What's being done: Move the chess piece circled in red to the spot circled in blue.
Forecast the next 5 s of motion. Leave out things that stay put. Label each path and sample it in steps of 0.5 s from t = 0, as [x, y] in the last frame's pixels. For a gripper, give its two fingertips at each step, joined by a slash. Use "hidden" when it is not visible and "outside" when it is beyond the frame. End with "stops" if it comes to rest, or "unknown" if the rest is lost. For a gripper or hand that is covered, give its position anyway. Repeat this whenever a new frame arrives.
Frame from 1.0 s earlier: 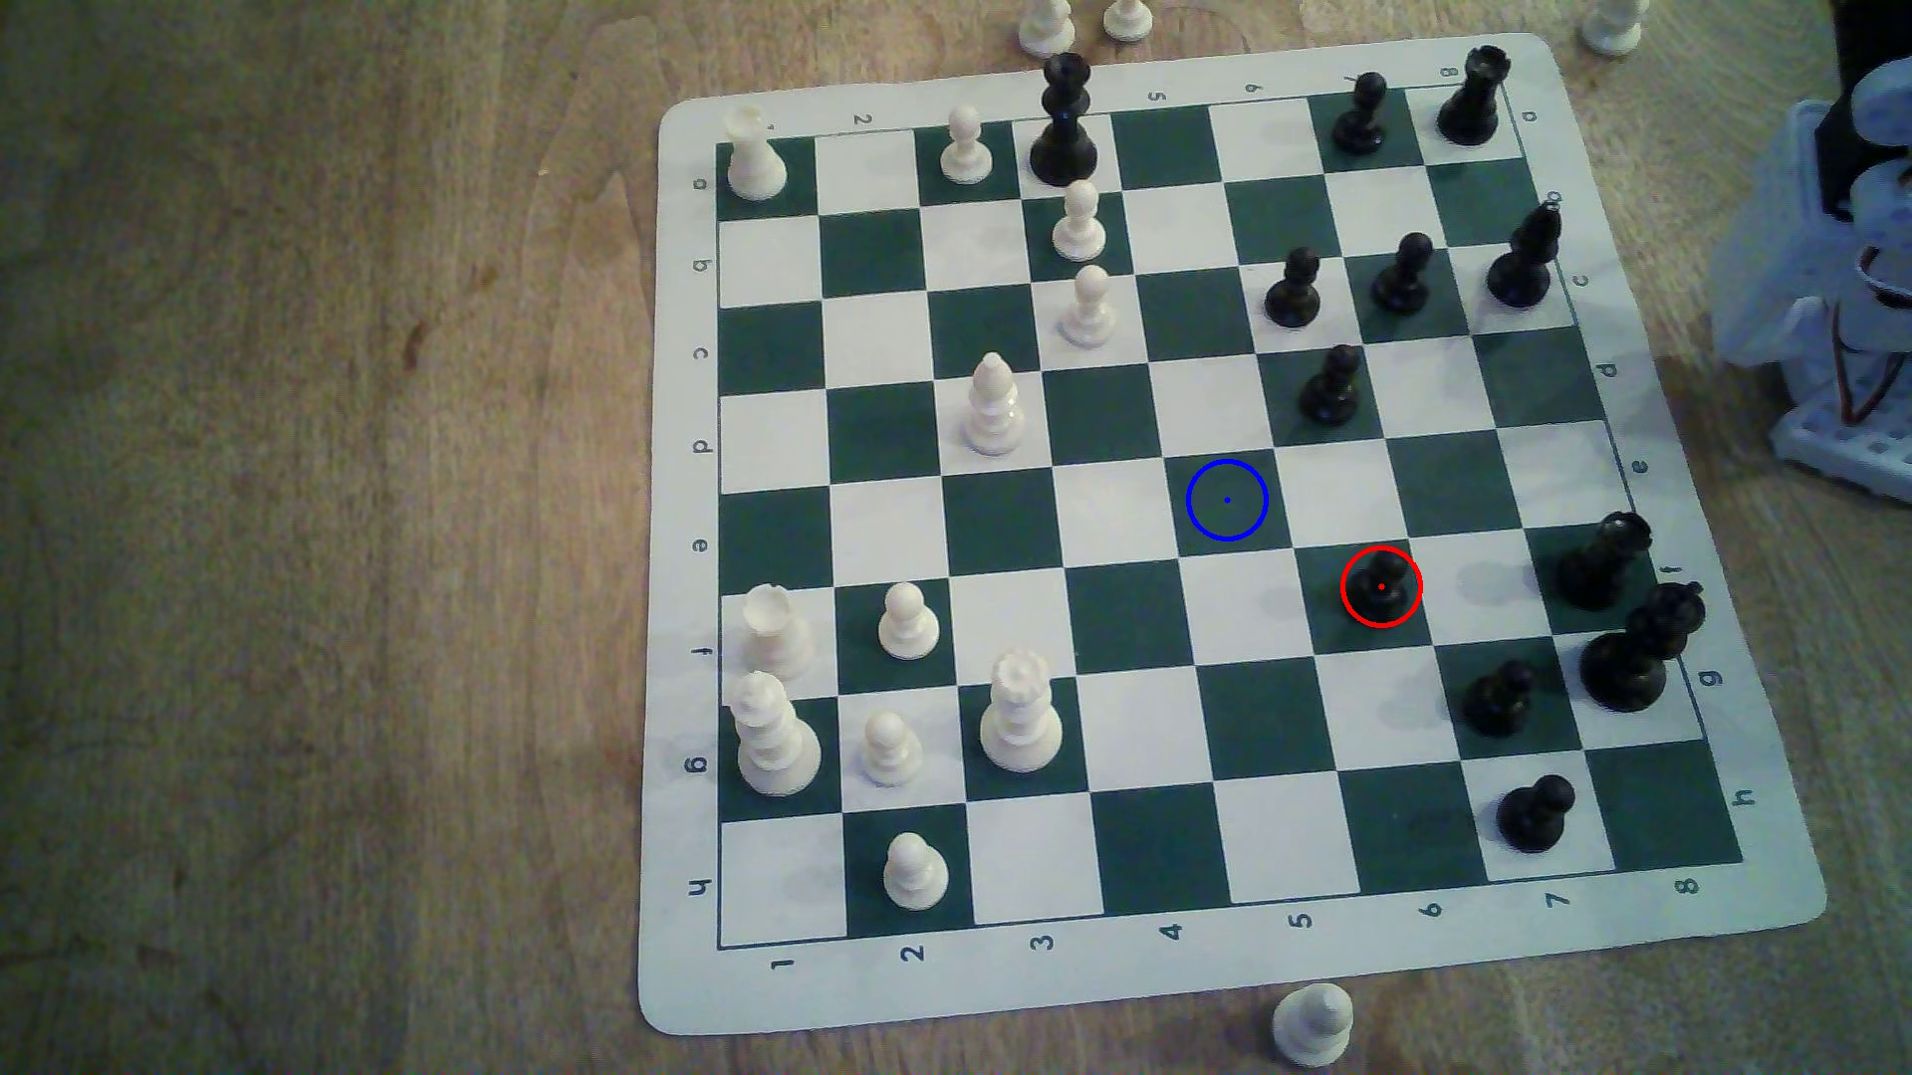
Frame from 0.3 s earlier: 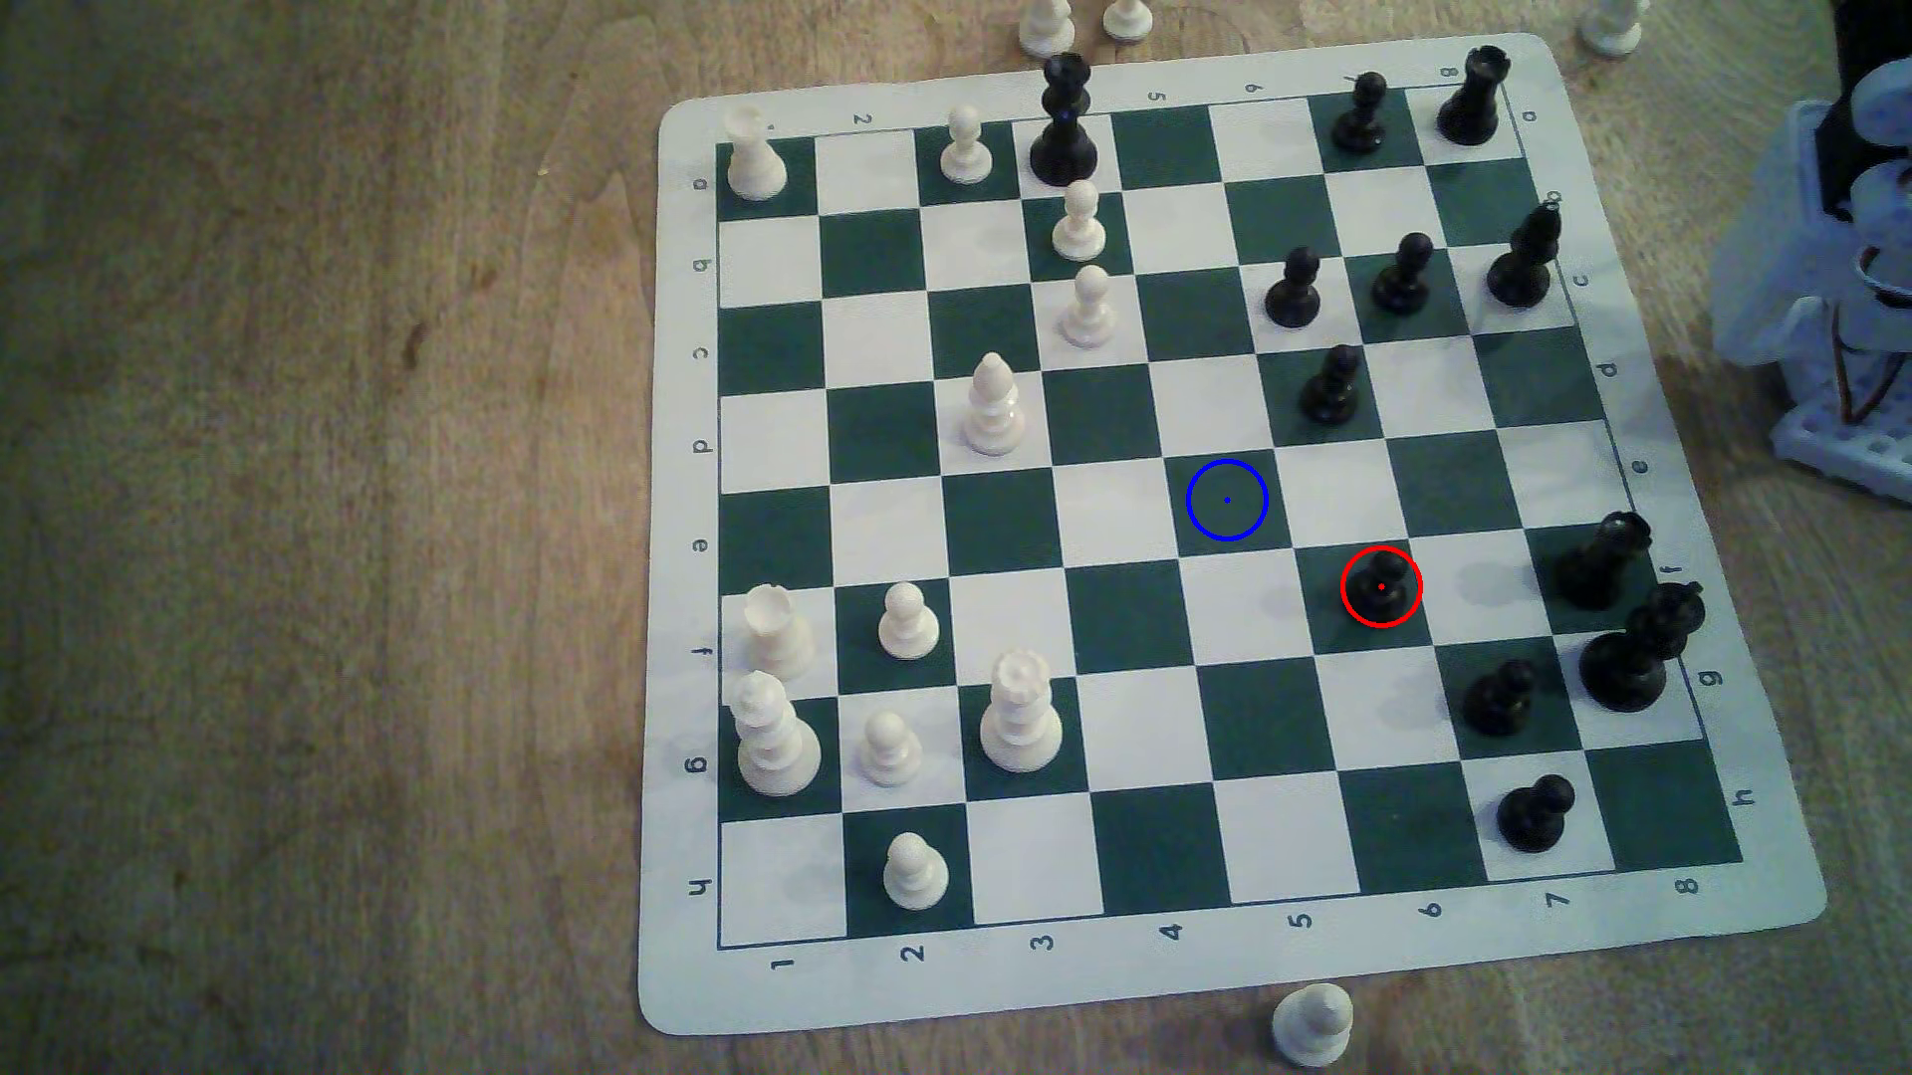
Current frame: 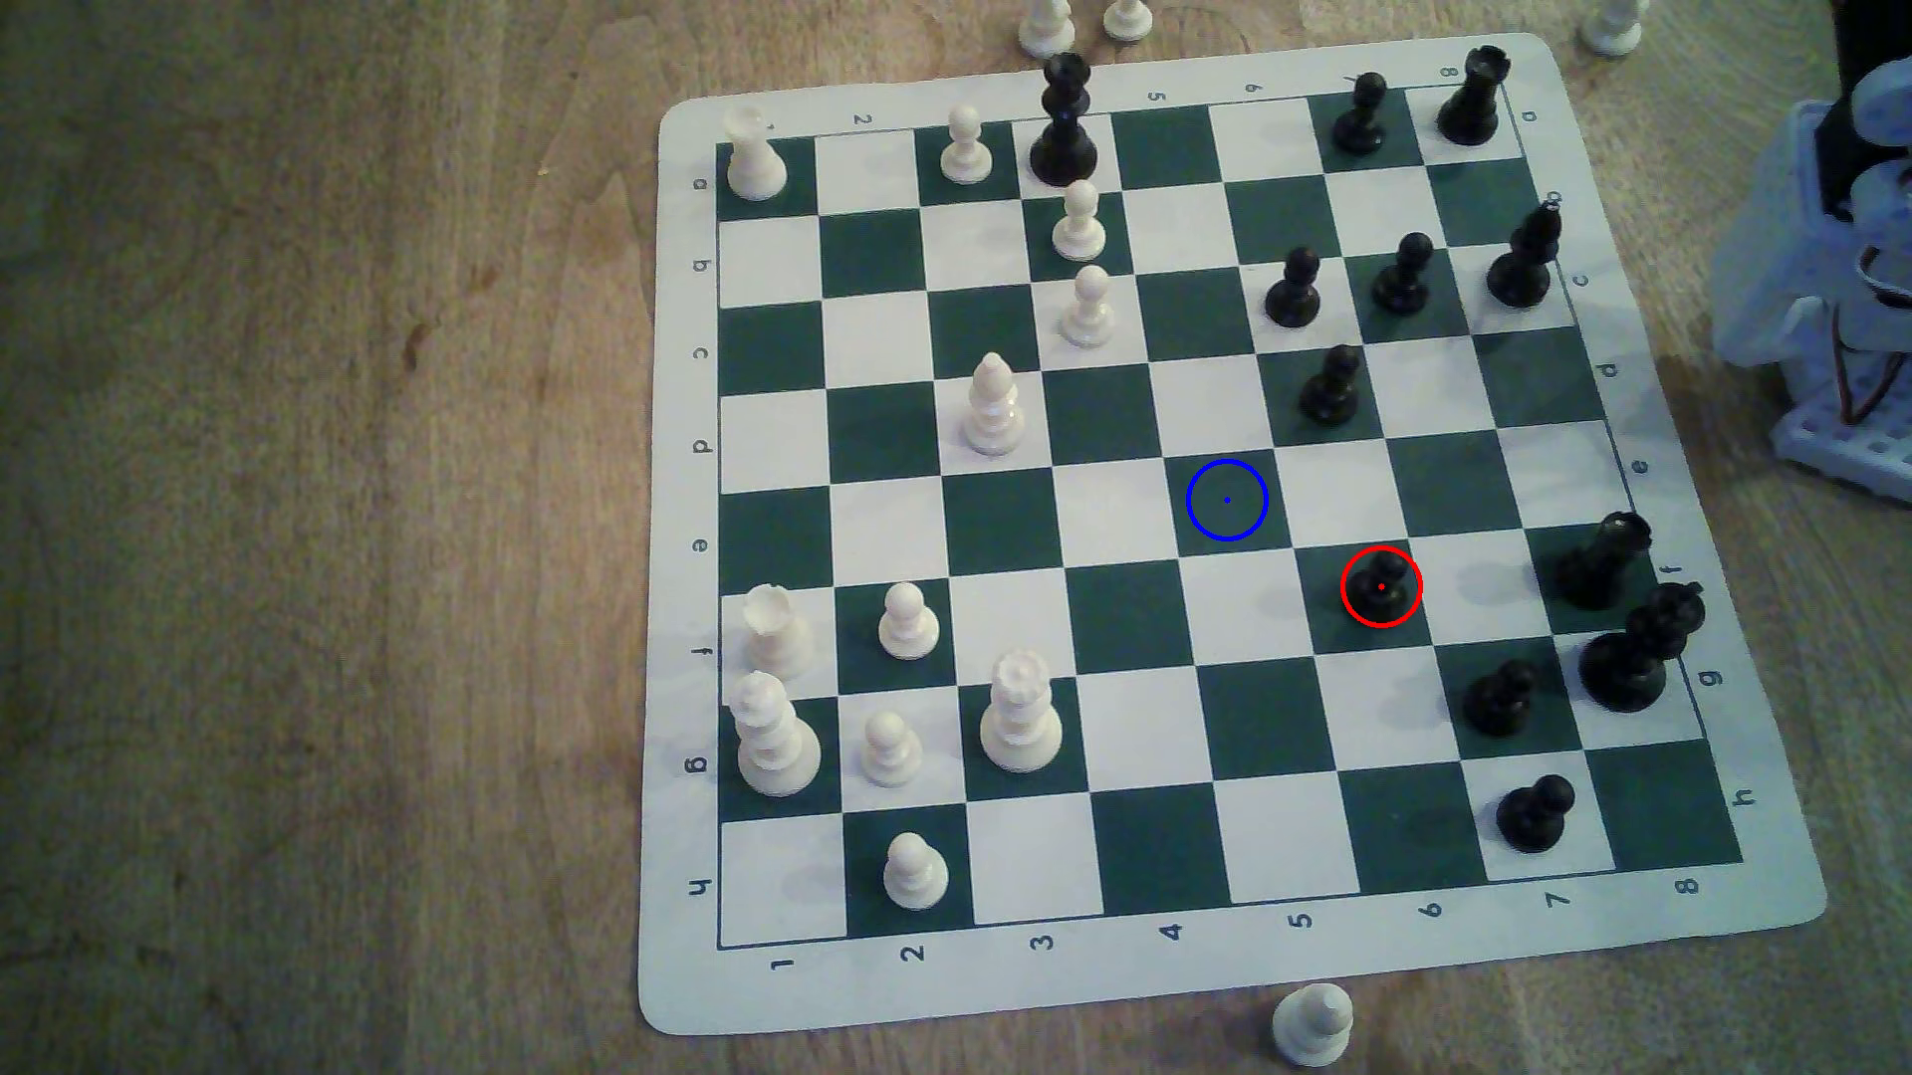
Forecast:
gripper: outside outside outside outside [1355, 409]/[1321, 360] [1437, 600]/[1396, 553] [1484, 575]/[1450, 535] [1414, 602]/[1381, 559] [1411, 598]/[1377, 553] [1396, 617]/[1364, 575] [1386, 632]/[1364, 601]

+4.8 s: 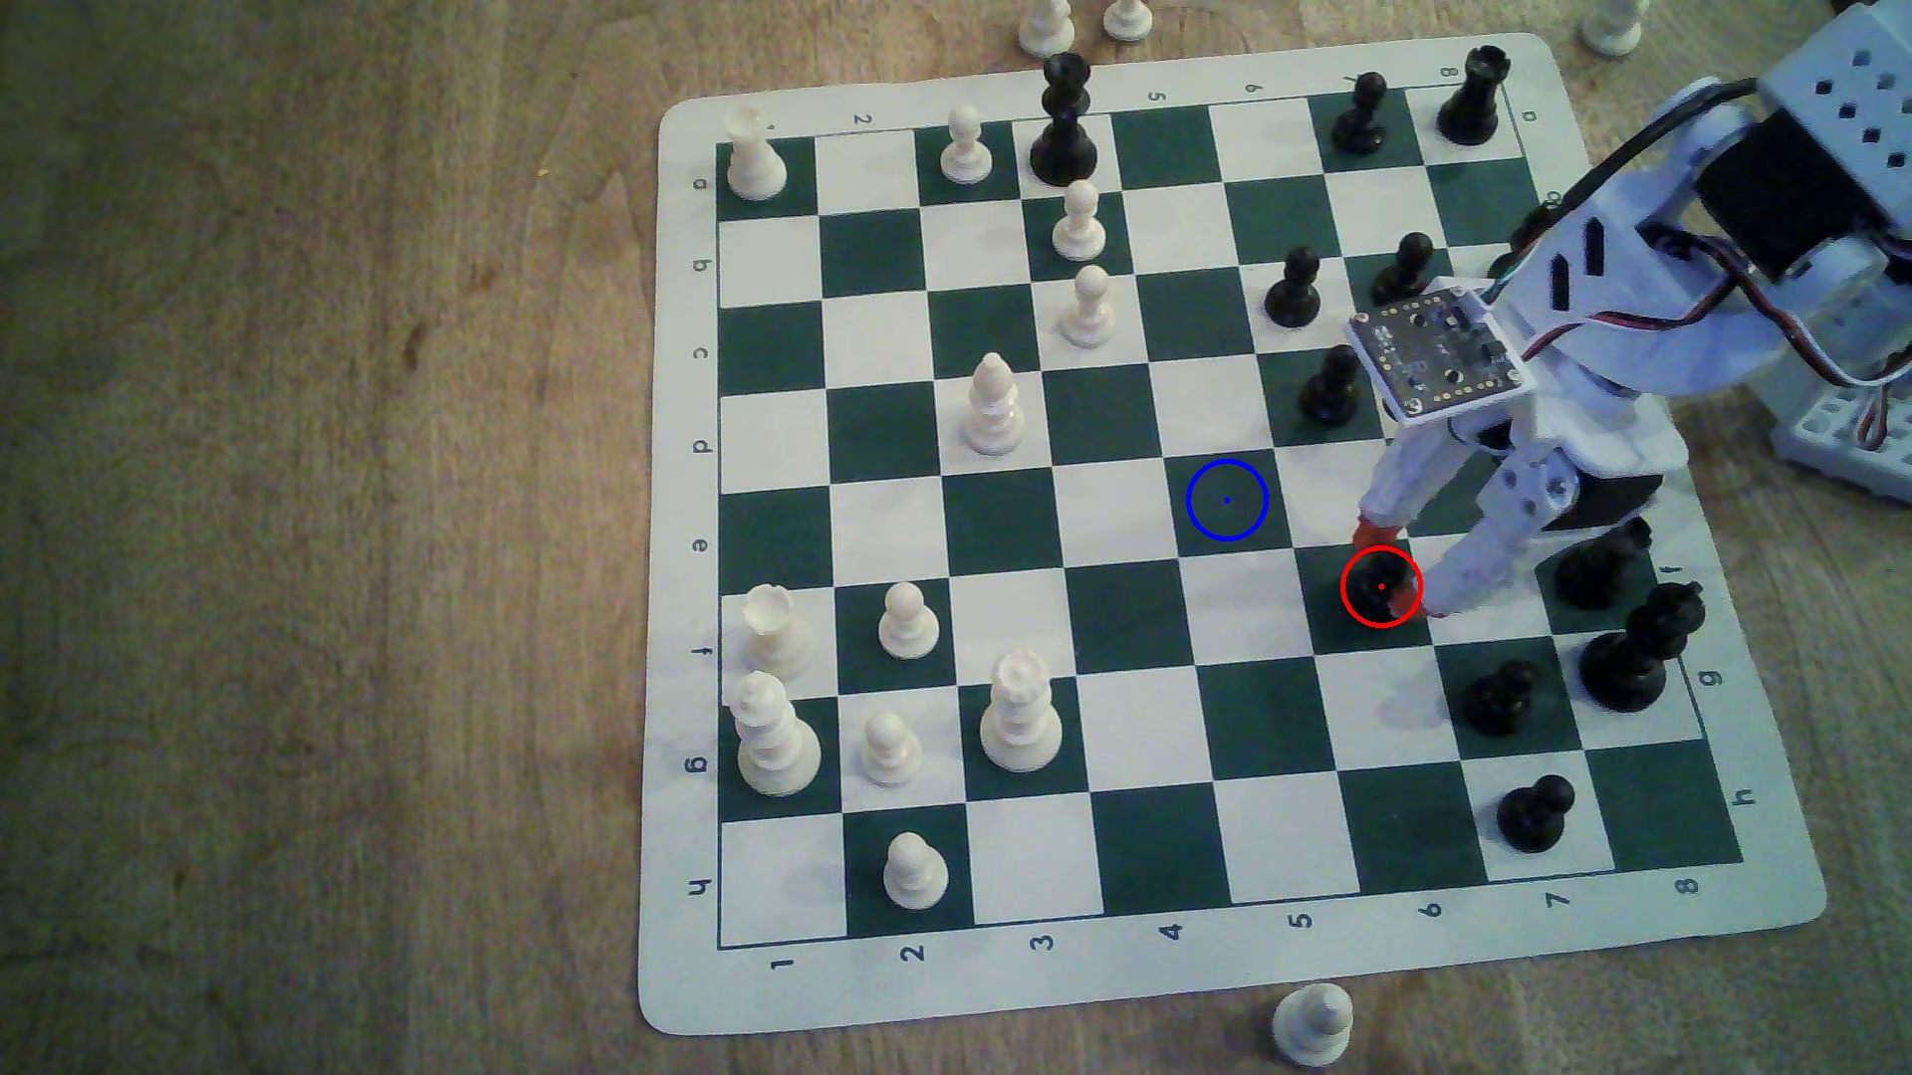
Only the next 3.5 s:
black chess pawn: [1383, 582] [1377, 558] [1320, 546] [1288, 522] [1256, 498] [1231, 481] stops
gripper: [1396, 627]/[1374, 597] [1388, 629]/[1382, 621] [1323, 623]/[1318, 614] [1179, 524]/[1176, 515] [1210, 556]/[1206, 547] [1210, 563]/[1207, 555] [1197, 549]/[1194, 540] [1223, 556]/[1192, 475]

